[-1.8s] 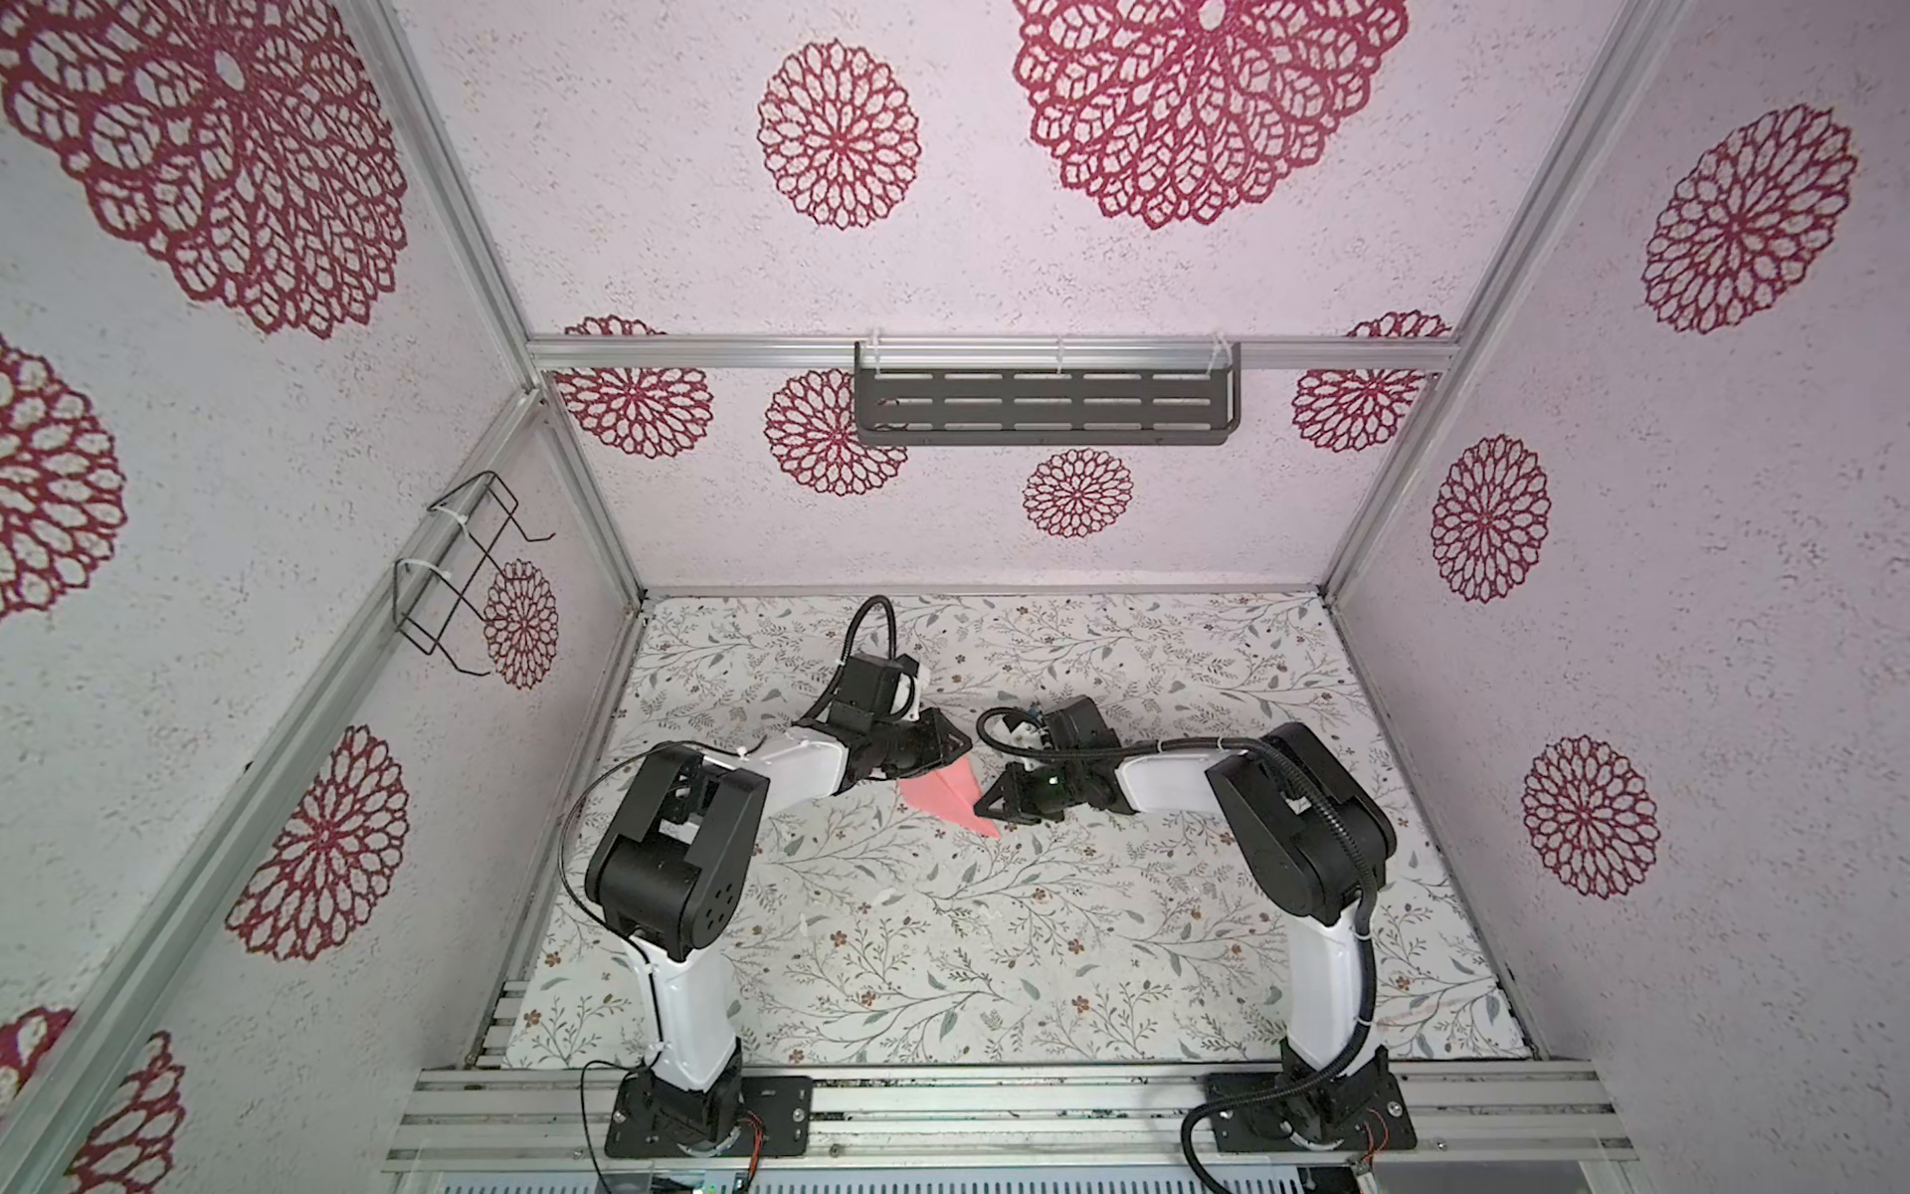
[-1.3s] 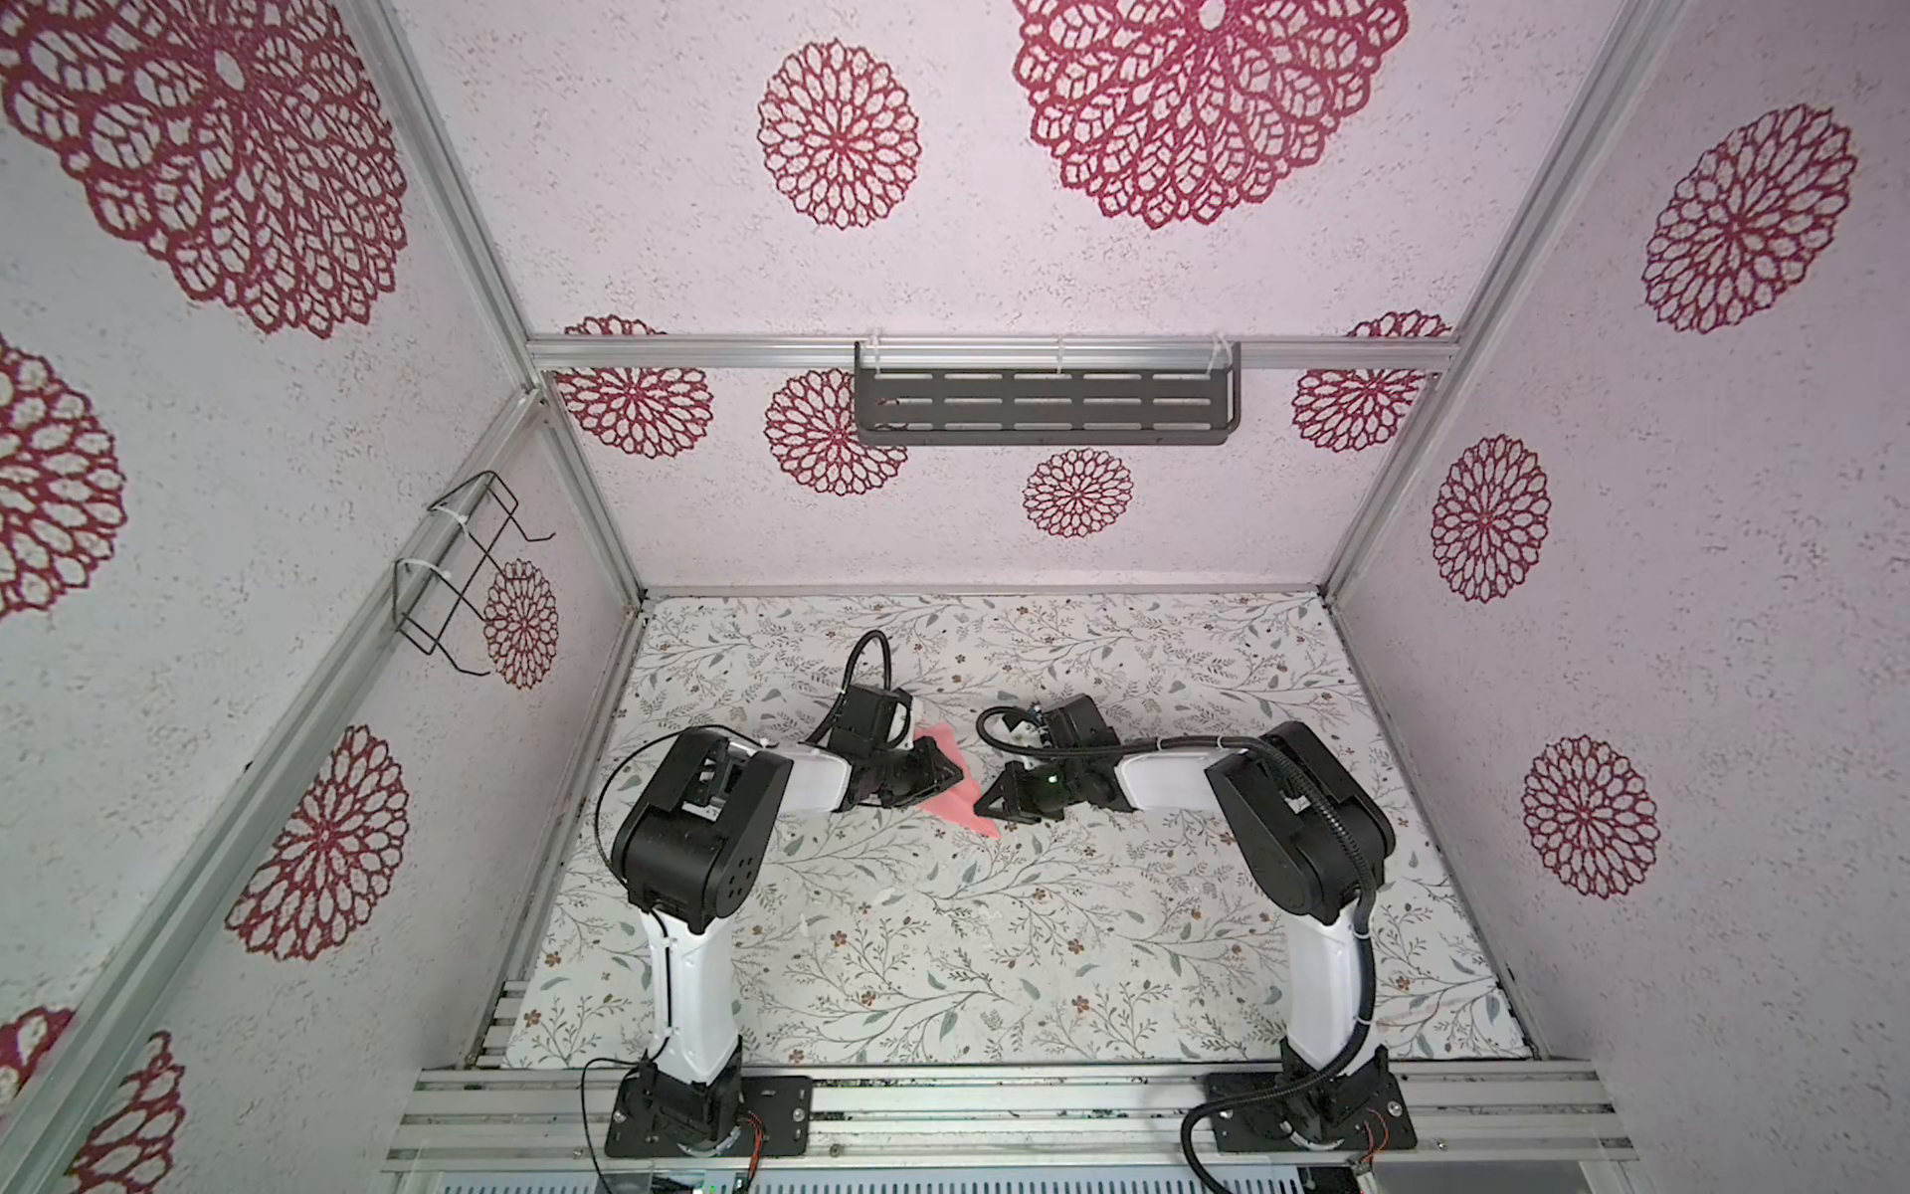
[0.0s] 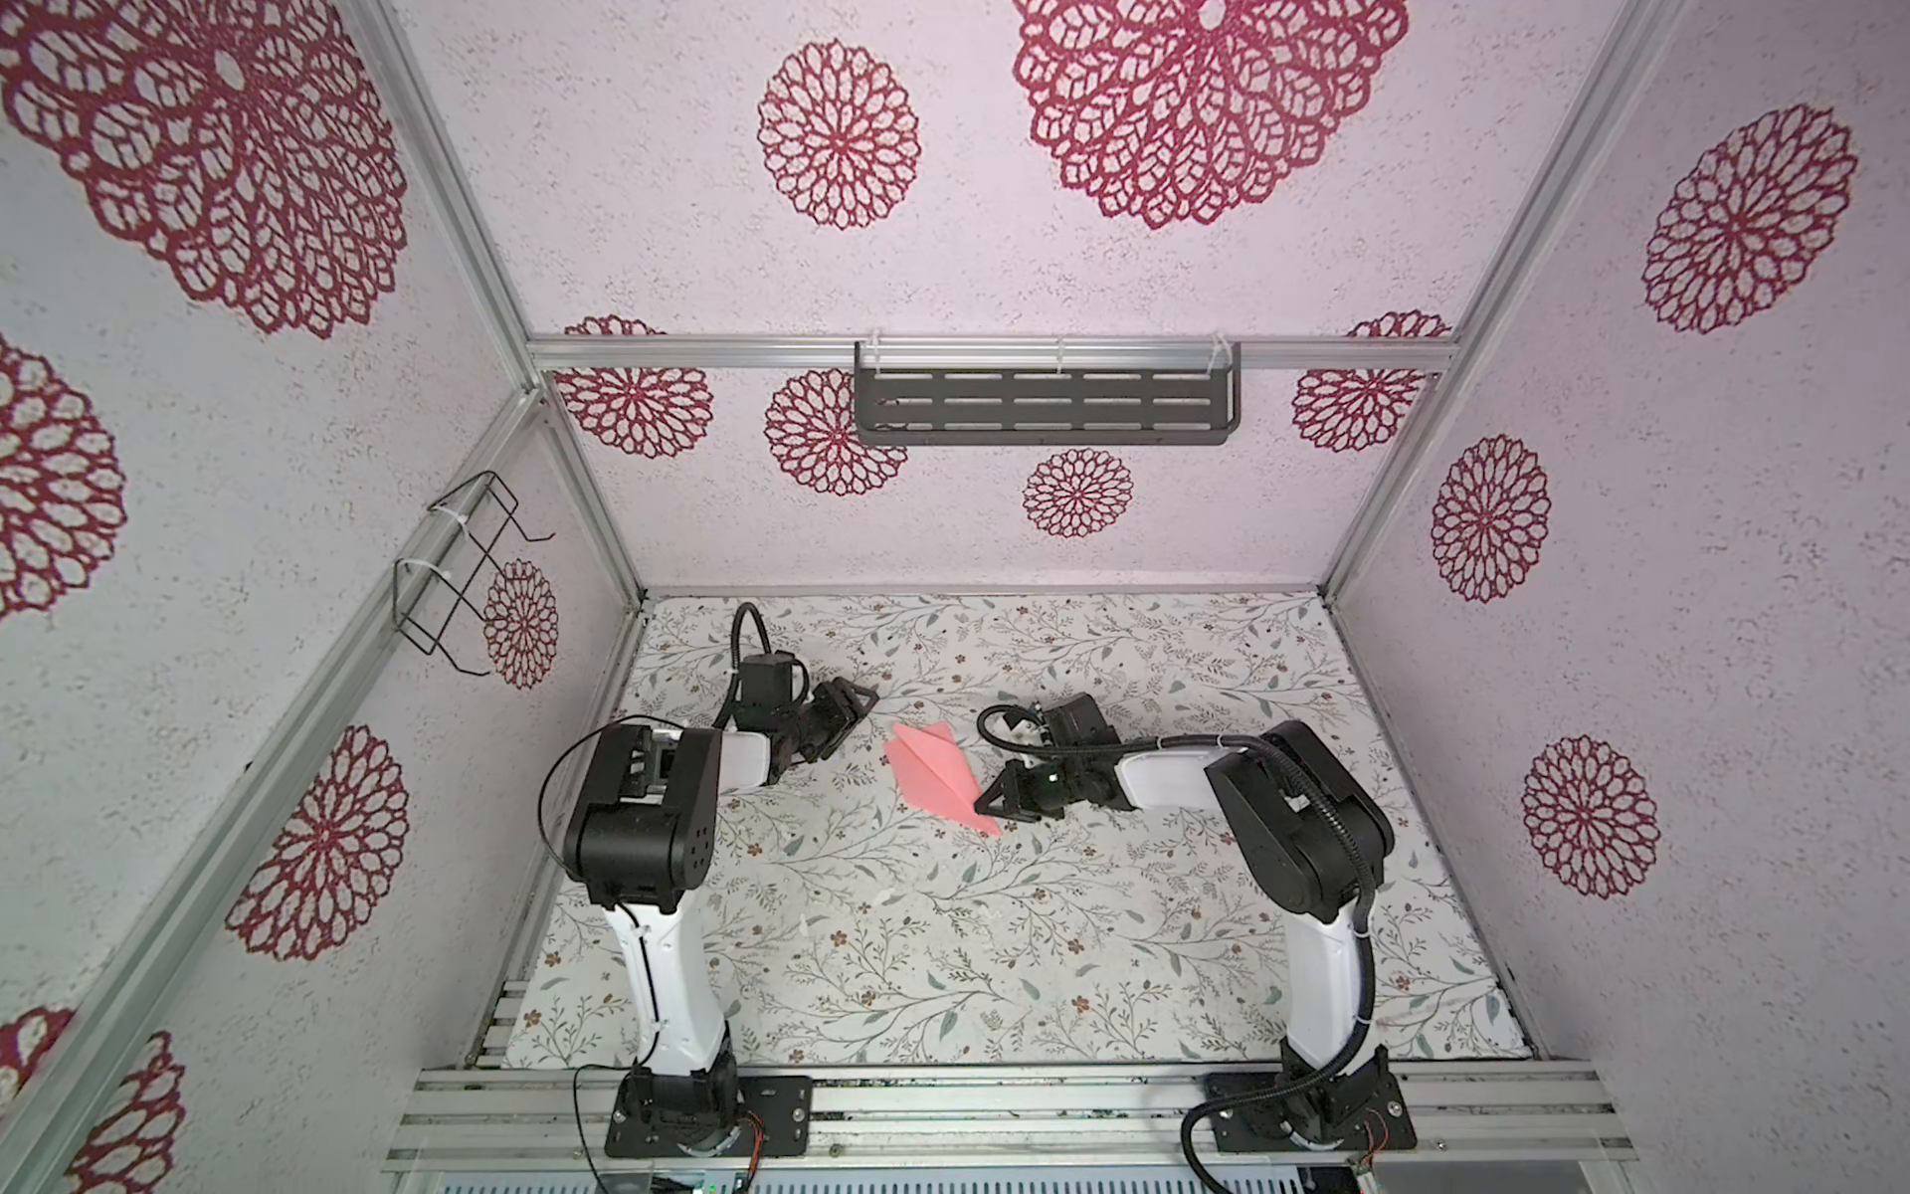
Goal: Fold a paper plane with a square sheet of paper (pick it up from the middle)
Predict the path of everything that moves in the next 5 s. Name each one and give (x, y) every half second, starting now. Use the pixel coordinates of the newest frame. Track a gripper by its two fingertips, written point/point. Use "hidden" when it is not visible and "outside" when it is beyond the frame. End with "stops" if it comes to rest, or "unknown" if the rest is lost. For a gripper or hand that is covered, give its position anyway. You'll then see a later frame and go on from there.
robot's left gripper: (856, 721)/(878, 697) (924, 738)/(933, 731) (920, 757)/(923, 755) (915, 753)/(918, 751) (912, 753)/(916, 751) (912, 754)/(917, 751) (932, 732)/(935, 729) (966, 774)/(968, 773) (959, 788)/(964, 784) (918, 762)/(931, 750) (877, 740)/(889, 726)
robot's right gripper: (978, 808)/(980, 809) (978, 807)/(980, 808) (976, 801)/(979, 801) (944, 763)/(946, 762) (963, 791)/(965, 789) (980, 812)/(983, 810) stops

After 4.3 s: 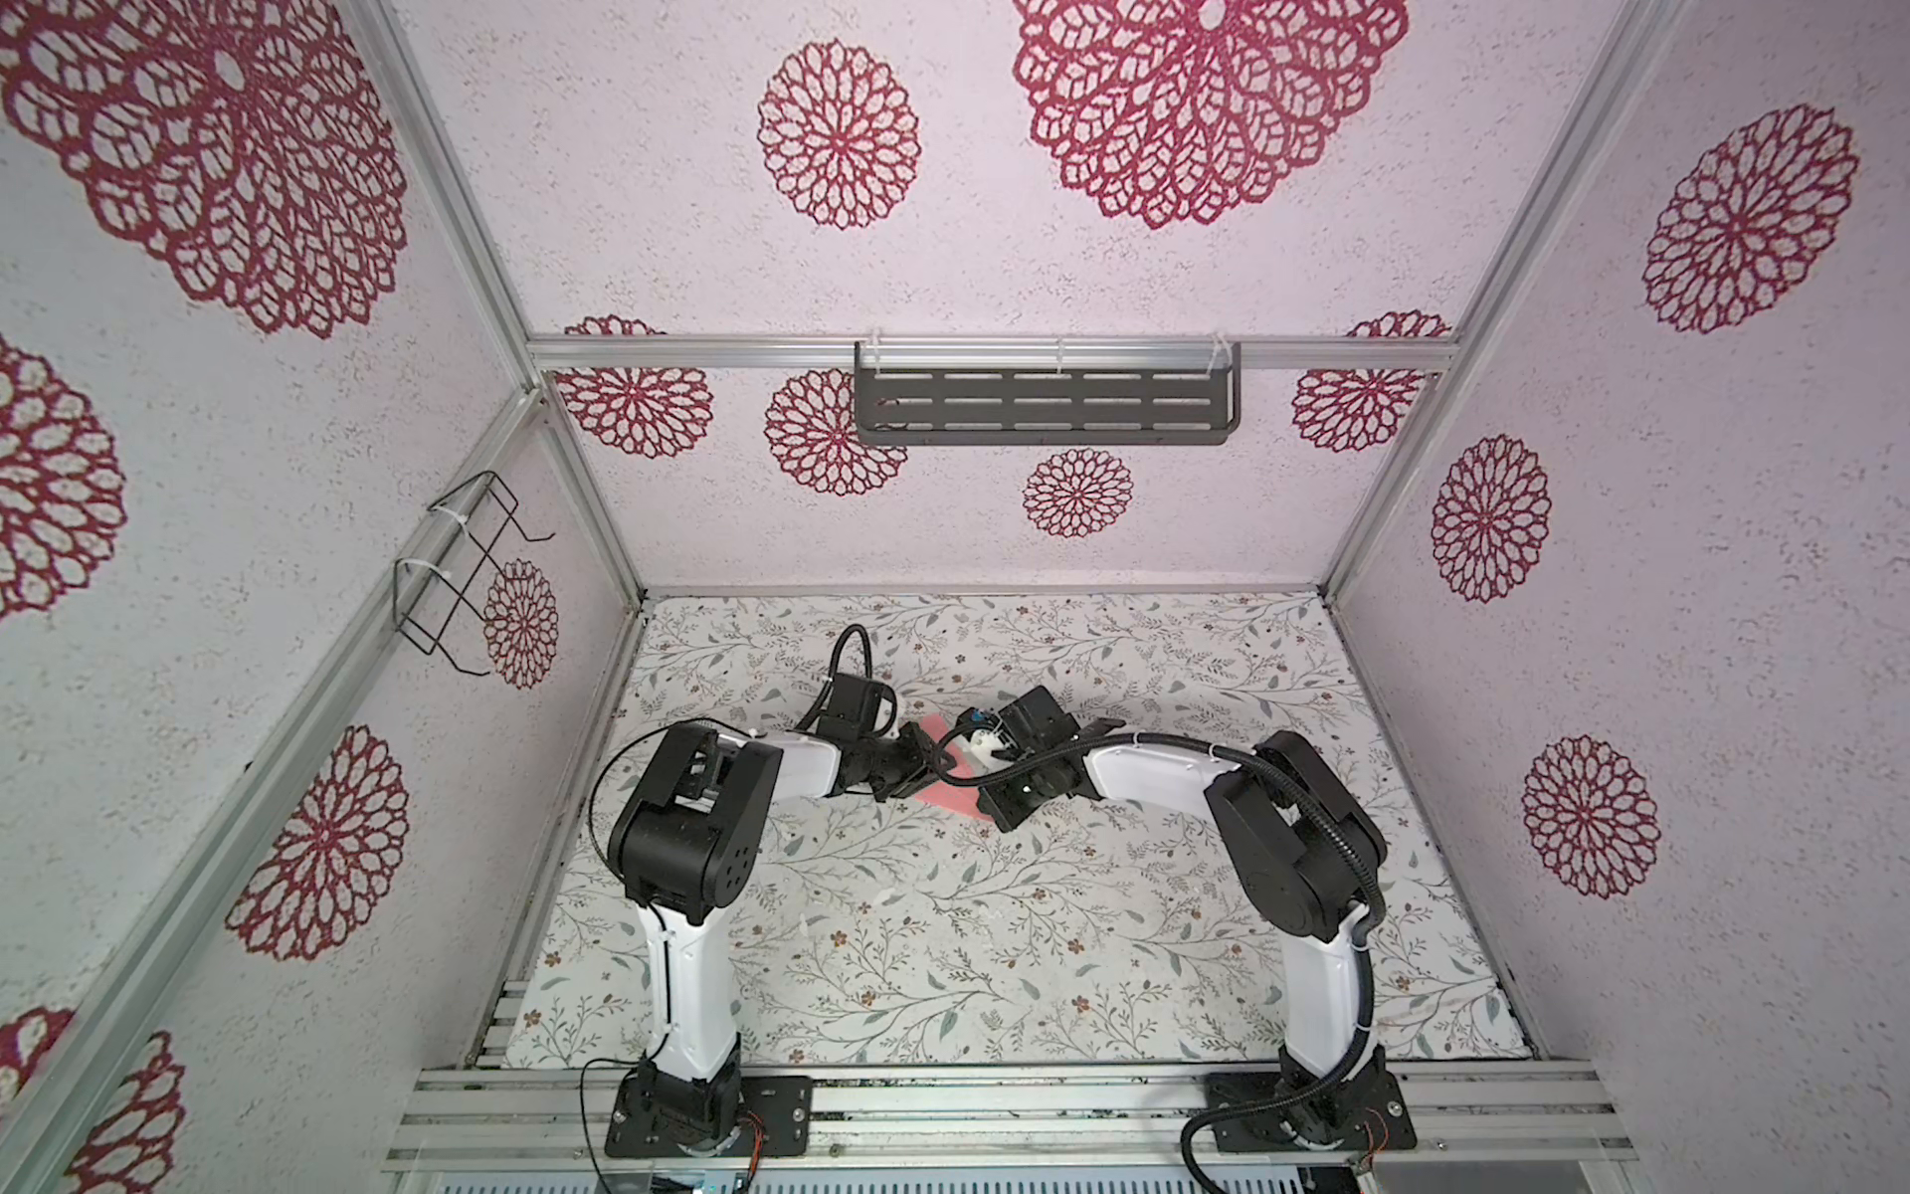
robot's left gripper: (939, 772)/(951, 763) (898, 750)/(911, 737) (846, 727)/(859, 712) (917, 730)/(927, 720) (887, 738)/(898, 728) (838, 723)/(854, 706) (851, 738)/(899, 700) (900, 763)/(938, 727) (920, 749)/(940, 727) (925, 746)/(936, 733) (915, 727)/(917, 726)
robot's right gripper: (980, 810)/(982, 808) (980, 809)/(982, 807) (980, 809)/(982, 807) (979, 809)/(982, 807) (979, 809)/(982, 807) (969, 809)/(985, 799) (987, 736)/(1045, 718) (1012, 736)/(1066, 724) stops

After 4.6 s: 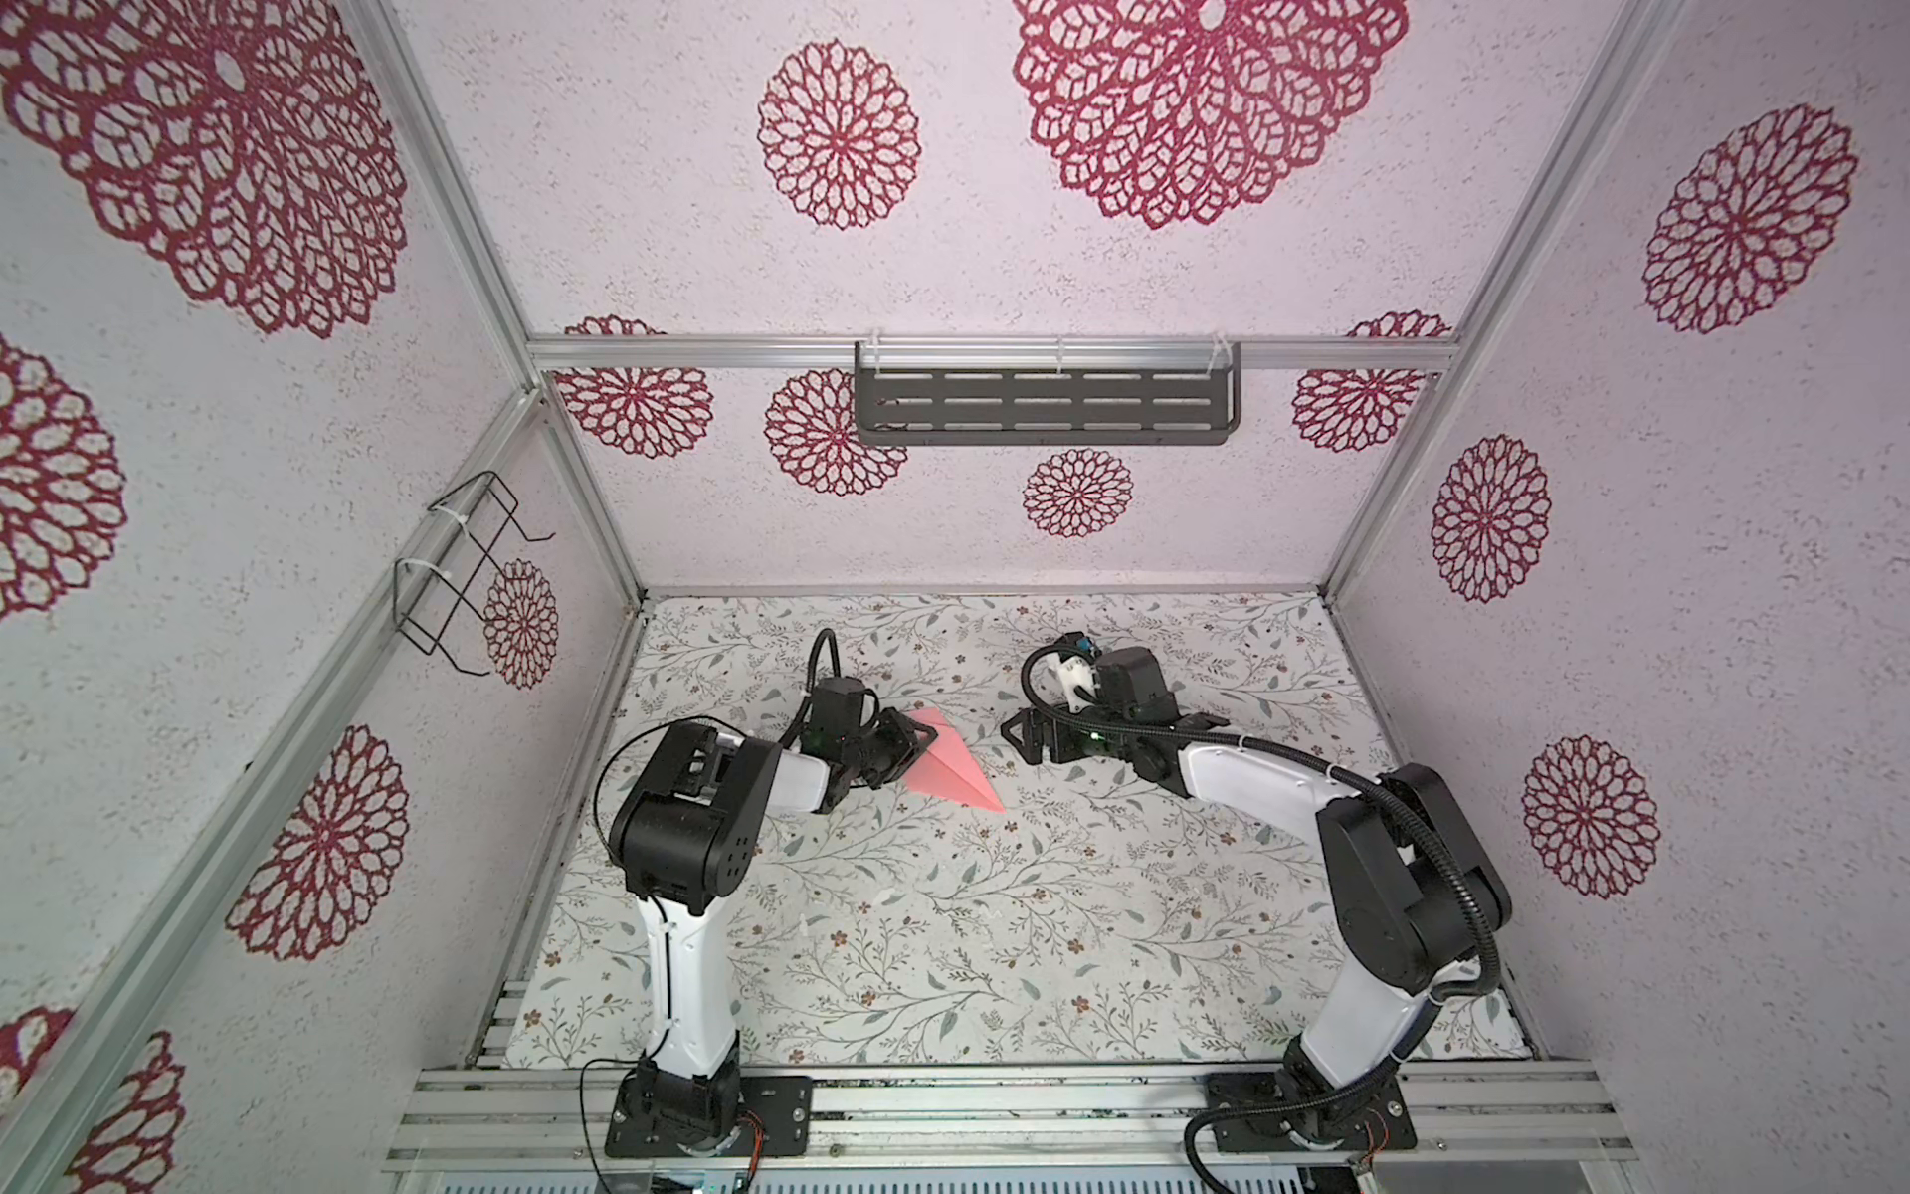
pink folded paper: (940, 761) (899, 746) (857, 731) (854, 746) (883, 756) (891, 766) (879, 777) (868, 787) (909, 782) (959, 777) (970, 778)
robot's left gripper: (926, 742)/(934, 733) (906, 717)/(908, 716) (819, 705)/(821, 704) (844, 746)/(846, 748) (865, 764)/(876, 770) (911, 759)/(946, 761) (838, 799)/(879, 791) (826, 817)/(849, 812) (851, 808)/(864, 807) (935, 803)/(949, 803) (934, 802)/(946, 801)
robot's right gripper: (1004, 730)/(1055, 720) (1020, 729)/(1073, 721) (1037, 728)/(1094, 723) (1054, 729)/(1114, 726) (1062, 730)/(1123, 730) (1070, 728)/(1129, 735) (1046, 728)/(1102, 734) (1019, 734)/(1072, 740) (1019, 735)/(1072, 742) (1026, 766)/(1067, 783) (991, 788)/(1014, 810)

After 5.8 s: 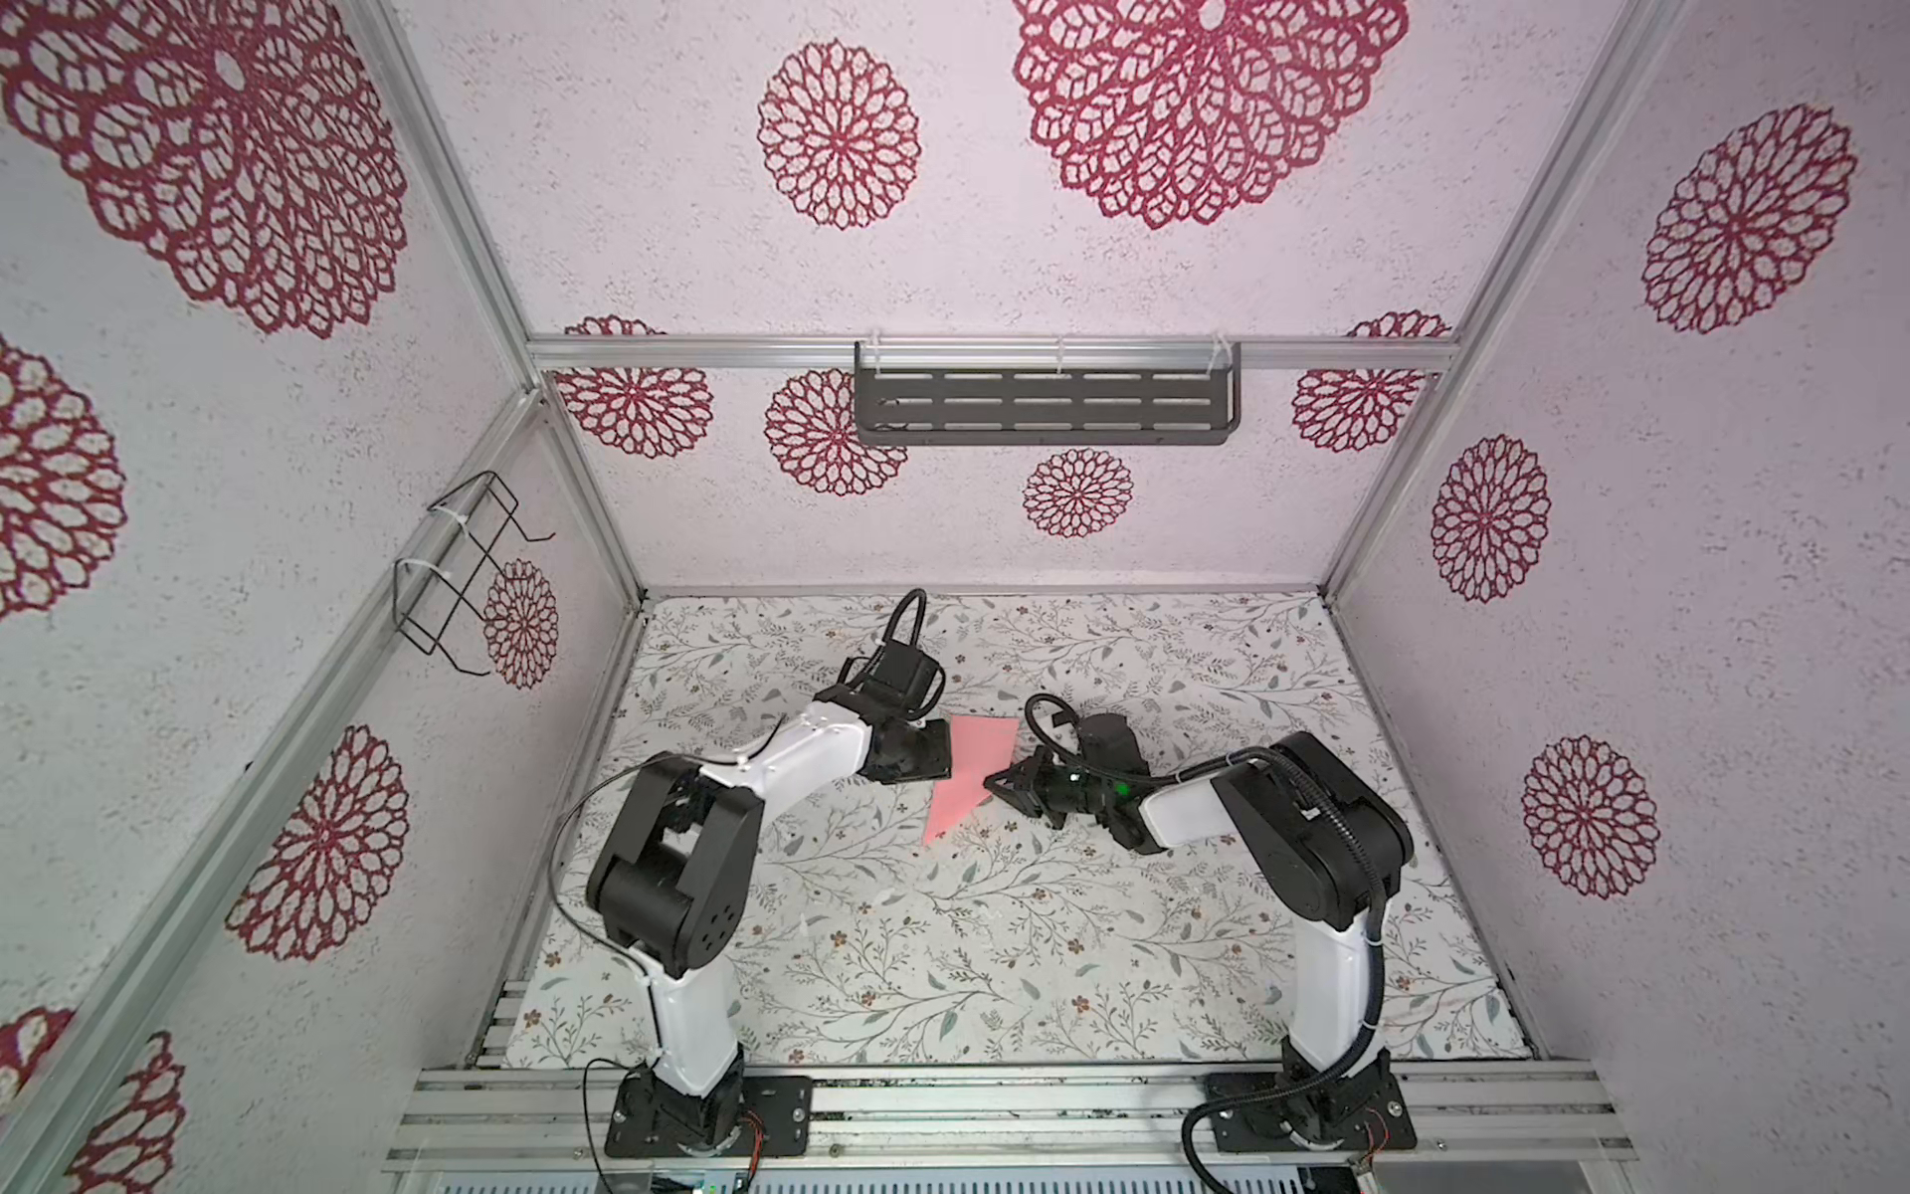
pink folded paper: (970, 767) (1027, 737) (1042, 749) (1047, 756) (1047, 759) (1047, 763) stops
robot's left gripper: (921, 768)/(953, 764) (951, 759)/(1003, 772) (997, 774)/(1037, 810) (1017, 789)/(1034, 811) (1019, 791)/(1033, 810) (1024, 796)/(1029, 803) (1024, 798)/(1025, 799) (1035, 808)/(1036, 809) stops
robot's right gripper: (986, 782)/(987, 783) (1029, 755)/(1029, 756) (1047, 767)/(1047, 769) (1050, 778)/(1051, 779) (1052, 780)/(1053, 781) (1051, 770)/(1056, 783) (1071, 728)/(1087, 760) (1089, 745)/(1109, 769) (1072, 759)/(1090, 777) (1046, 785)/(1062, 798) (1022, 778)/(1036, 787)

